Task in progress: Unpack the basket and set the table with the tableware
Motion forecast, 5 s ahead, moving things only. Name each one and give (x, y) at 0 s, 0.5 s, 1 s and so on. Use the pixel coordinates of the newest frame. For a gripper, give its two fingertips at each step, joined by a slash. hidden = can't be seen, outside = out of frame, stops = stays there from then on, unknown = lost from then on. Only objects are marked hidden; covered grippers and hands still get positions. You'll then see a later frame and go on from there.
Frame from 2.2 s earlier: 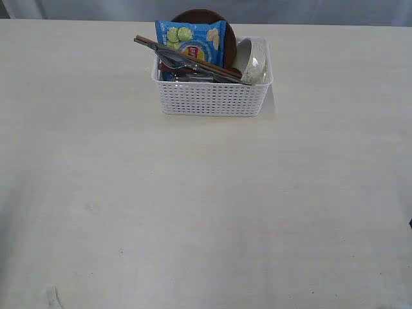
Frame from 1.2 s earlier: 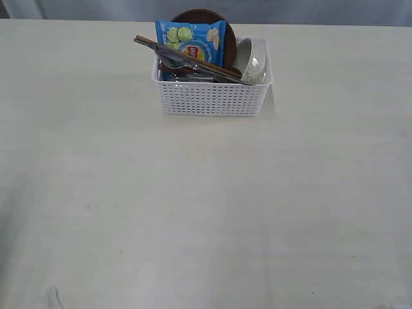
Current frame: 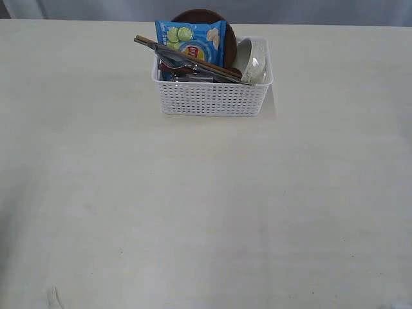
silver fork: (196, 67) (196, 67) (196, 67) (196, 67) (196, 67) (196, 67) (193, 63) (187, 47) (174, 52) (154, 92) (134, 132)
robot's right gripper: outside outside outside (201, 44)/(201, 44) (188, 64)/(202, 58) (190, 78)/(203, 72) (192, 72)/(193, 72) (174, 60)/(176, 60) (160, 45)/(163, 45) (106, 117)/(109, 117) (131, 133)/(134, 134)

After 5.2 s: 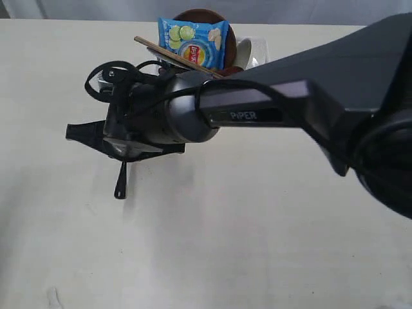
silver fork: (126, 148) (112, 169) (111, 175) (113, 176) (114, 177) (114, 179) stops
robot's right gripper: (125, 145)/(128, 145) (115, 160)/(119, 160) (111, 171)/(114, 171) (108, 171)/(111, 171) (115, 171)/(119, 171) (99, 171)/(127, 173) (92, 180)/(121, 182) (86, 184)/(116, 186) (93, 127)/(128, 121) (196, 7)/outside (197, 53)/(208, 43)

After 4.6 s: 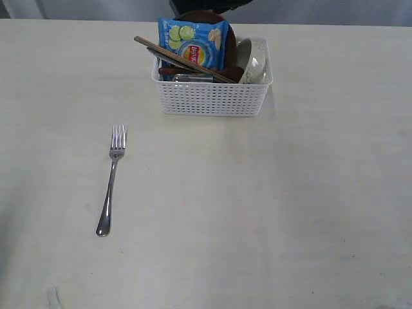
wooden chopstick: (187, 61) (187, 61) (187, 61) (186, 62) (186, 55) (190, 29) (223, 13) (287, 43) (328, 134) (316, 138) (307, 135)
wooden chopstick: (186, 60) (186, 60) (186, 60) (186, 61) (189, 56) (200, 42) (235, 39) (296, 78) (333, 164) (345, 168) (359, 167)
dark wooden spoon: (203, 73) (203, 73) (203, 73) (201, 74) (196, 75) stops
white plastic basket: (212, 80) (212, 80) (212, 80) (208, 83) (202, 87) stops
brown round plate: (202, 41) (202, 41) (202, 41) (202, 44) (203, 49) stops
white ceramic bowl: (250, 62) (250, 62) (250, 62) (245, 70) (238, 82) stops
steel cup: (194, 80) (194, 80) (194, 80) (189, 82) (181, 84) stops
robot's right gripper: (205, 4)/outside (195, 61)/(210, 47) (170, 44)/(193, 27) (163, 80)/(182, 64) (170, 62)/(171, 61) (166, 37)/(168, 36) outside (286, 36)/(288, 36) (314, 113)/(316, 113) (307, 122)/(330, 124) (294, 52)/(320, 55)

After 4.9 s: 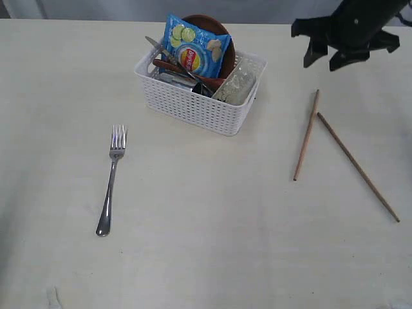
silver table knife: (182, 67) (182, 67) (180, 68) (182, 63) (160, 60) (100, 66) (85, 95) (81, 130) (79, 160) (86, 168) (86, 176)
robot's right gripper: (302, 67)/(328, 71) (179, 32)/(204, 22) (158, 60)/(177, 47) (171, 57)/(172, 57) (159, 7)/(160, 7) outside (36, 85)/(37, 86) (49, 118)/(50, 118) (87, 126)/(87, 127) (89, 141)/(89, 141) (88, 145)/(88, 146)

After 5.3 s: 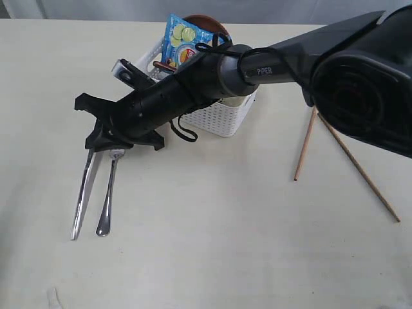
robot's right gripper: (85, 143)/(92, 146) (79, 142)/(96, 149) (82, 149)/(83, 149) (94, 180)/(94, 180) (95, 173)/(95, 173) (96, 170)/(96, 170) (95, 167)/(95, 167) (61, 106)/(61, 106) (160, 25)/(160, 25) (208, 28)/(208, 28) (179, 45)/(179, 45)

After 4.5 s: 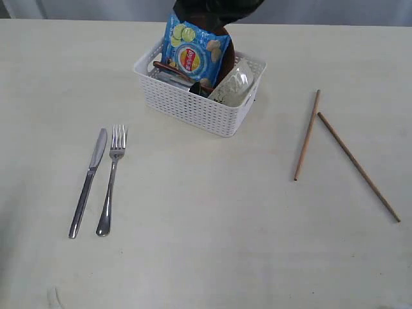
dark wooden spoon: (190, 79) (195, 81) (200, 83) (212, 90) (222, 96) (219, 99) (224, 82) (256, 39) (297, 84) (337, 149) (337, 166)
white plastic basket: (200, 88) (205, 91) (210, 94) (224, 99) (234, 103) (232, 106) (227, 110) stops
blue chips bag: (194, 52) (197, 54) (201, 56) (211, 62) (223, 68) (225, 70) (221, 71) stops
brown round plate: (203, 50) (207, 52) (212, 55) (223, 60) (232, 64) (233, 66) (231, 70) stops
white ceramic bowl: (233, 86) (241, 87) (248, 89) (263, 91) (273, 93) (268, 102) (257, 113) stops
steel cup: (178, 84) (183, 87) (188, 90) (201, 97) (210, 102) (209, 104) (205, 106) stops
robot's right gripper: (208, 28)/(208, 28) (179, 45)/(179, 45) (186, 66)/(187, 66) (259, 96)/(259, 96) (198, 85)/(210, 76) (188, 96)/(196, 86) (185, 53)/(190, 48) outside (333, 46)/(340, 46) (327, 114)/(334, 115) (315, 129)/(339, 131)

